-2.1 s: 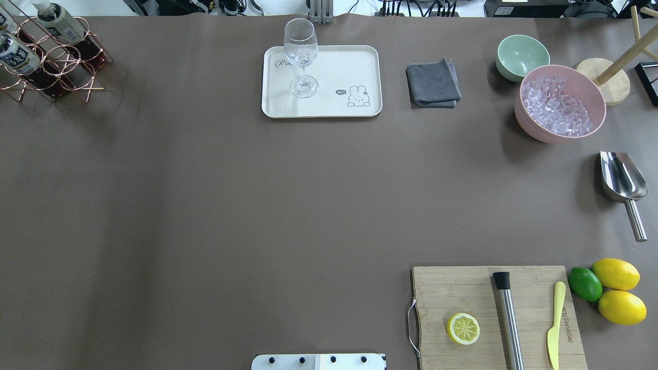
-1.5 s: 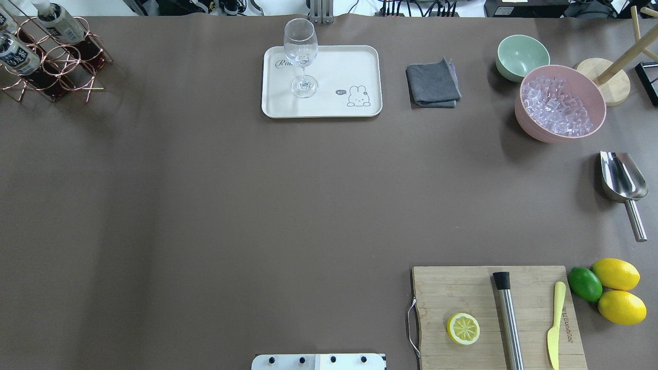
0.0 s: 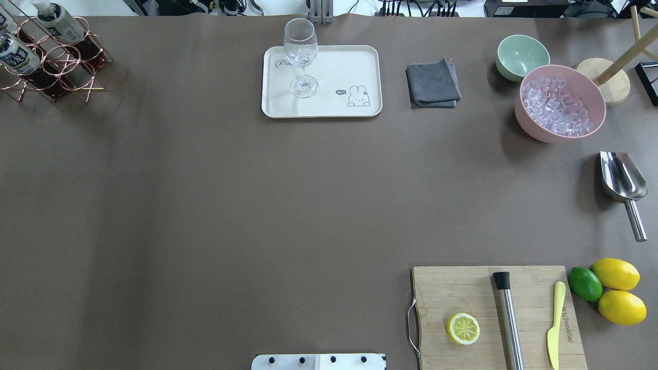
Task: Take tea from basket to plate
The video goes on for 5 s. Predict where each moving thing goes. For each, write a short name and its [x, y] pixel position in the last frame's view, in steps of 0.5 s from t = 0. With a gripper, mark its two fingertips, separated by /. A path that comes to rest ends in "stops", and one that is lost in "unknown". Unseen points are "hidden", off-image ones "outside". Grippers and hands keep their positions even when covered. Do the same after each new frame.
copper wire basket: [49, 58] [49, 58] [49, 58] [49, 58] [49, 58] [49, 58] [49, 58] [49, 58] [49, 58] [33, 63] [59, 101]
tea bottle with white cap: [72, 35] [72, 35] [72, 35] [72, 35] [72, 35] [72, 35] [72, 35] [72, 35] [72, 35] [53, 40] [95, 80]
tea bottle with white cap: [29, 65] [29, 65] [29, 65] [29, 65] [29, 65] [29, 65] [29, 65] [29, 65] [29, 65] [11, 72] [42, 110]
robot's right gripper: outside [615, 103]/[639, 78] [568, 84]/[588, 54] [527, 91]/[545, 61] [461, 105]/[474, 70] [421, 121]/[428, 78] [414, 118]/[420, 77] [403, 121]/[409, 78] [382, 132]/[388, 88] [382, 135]/[388, 92] [401, 164]/[402, 123]

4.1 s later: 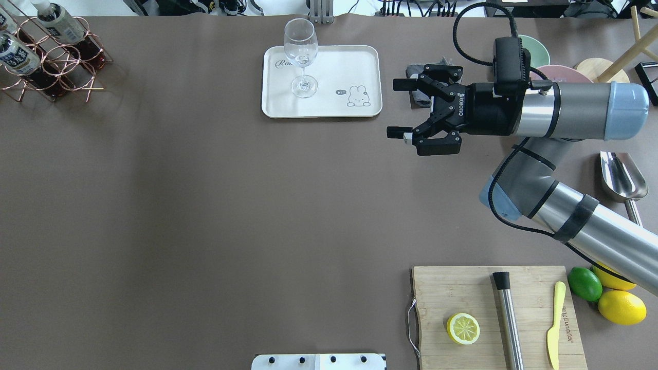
copper wire basket: [49, 58] [27, 65] [73, 115] [158, 162] [242, 202] [277, 204] [289, 195] [284, 200] [291, 199] [318, 189] [311, 192]
tea bottle with white cap: [72, 35] [47, 41] [115, 95] [210, 145] [292, 186] [323, 181] [333, 167] [330, 175] [335, 173] [357, 158] [352, 165]
tea bottle with white cap: [29, 65] [5, 74] [58, 124] [147, 172] [234, 213] [275, 216] [291, 208] [287, 214] [294, 213] [319, 202] [313, 206]
tea bottle with white cap: [10, 28] hidden [70, 100] [129, 120] [214, 161] [241, 170] [247, 165] [245, 169] [251, 168] [273, 161] [269, 163]
robot's left gripper: outside outside outside [106, 87]/[111, 73] [225, 152]/[230, 139] [273, 152]/[276, 138] [281, 153]/[282, 140] [288, 151]/[289, 138] [292, 148]/[293, 134] [295, 146]/[296, 133] [299, 148]/[300, 135]
robot's right gripper: [381, 132]/[387, 89] [385, 139]/[390, 97] [408, 170]/[407, 129] [440, 182]/[435, 135] [450, 186]/[444, 138] [451, 186]/[445, 137] [451, 186]/[446, 138] [451, 186]/[446, 138] [434, 181]/[430, 133] [381, 173]/[379, 127] [360, 181]/[359, 137]

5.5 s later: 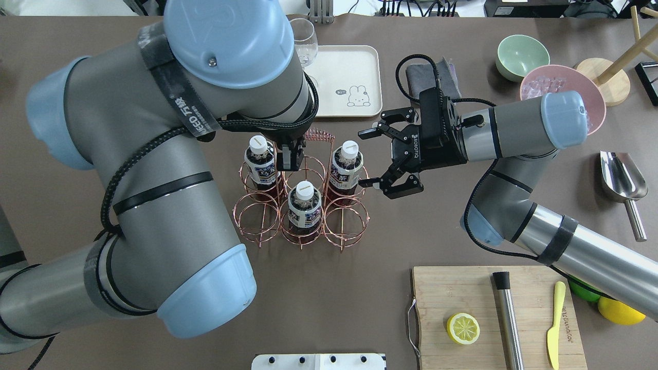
copper wire basket: [301, 197] [302, 197] [302, 196] [303, 196] [303, 196] [305, 197] [303, 196] [314, 191] [328, 178] [291, 171] [238, 147]
tea bottle with white cap: [344, 174] [345, 173] [345, 173] [346, 173] [347, 173] [352, 171] [355, 166] [375, 123] [395, 80] [394, 27] [378, 3]
tea bottle with white cap: [304, 212] [306, 211] [306, 211] [306, 211] [306, 211] [308, 211] [306, 210] [315, 204] [327, 194] [289, 185] [234, 160]
tea bottle with white cap: [262, 166] [263, 166] [263, 166] [263, 166] [263, 166] [264, 169] [264, 166] [273, 163] [288, 157] [250, 144] [196, 116]
robot's left gripper: [301, 146]/[302, 133] [302, 146]/[303, 133] [303, 146]/[304, 133] [303, 145]/[304, 132] [303, 146]/[304, 132] [303, 146]/[304, 132] [302, 146]/[303, 132] [301, 144]/[302, 131] [293, 137]/[294, 123] [239, 108]/[240, 93] [127, 60]/[129, 47]
robot's right gripper: [356, 180]/[356, 135] [347, 165]/[352, 122] [347, 162]/[354, 121] [342, 160]/[347, 132] [343, 159]/[346, 140] [351, 159]/[353, 144] [355, 154]/[358, 139] [374, 121]/[377, 105] [412, 36]/[417, 20] outside outside

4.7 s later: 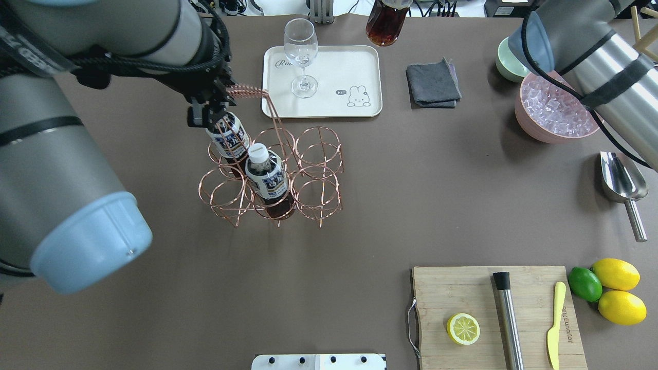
copper wire basket: [272, 170] [219, 135] [95, 68] [57, 56] [46, 58] stops
tea bottle with white cap: [392, 5] [371, 1] [355, 29] [353, 44] [353, 54] [352, 57] stops
tea bottle with white cap: [269, 182] [214, 148] [79, 73] [37, 59] [23, 61] stops
tea bottle with white cap: [230, 139] [177, 103] [52, 42] [14, 31] [3, 33] stops
robot's left gripper: [206, 94]/[208, 80] [80, 34]/[82, 20] outside outside outside outside outside outside outside outside outside
robot's right gripper: outside outside outside [345, 20]/[354, 11] [350, 29]/[359, 20] [348, 34]/[357, 25] [347, 46]/[363, 29] [344, 38]/[367, 12] [344, 51]/[370, 22] [394, 100]/[416, 77] [489, 125]/[510, 107]

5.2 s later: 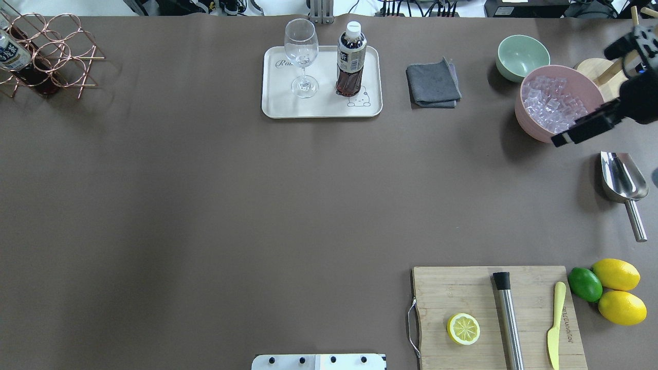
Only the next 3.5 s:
robot's right gripper: [545, 141]/[567, 126] [641, 181]/outside outside outside outside stops

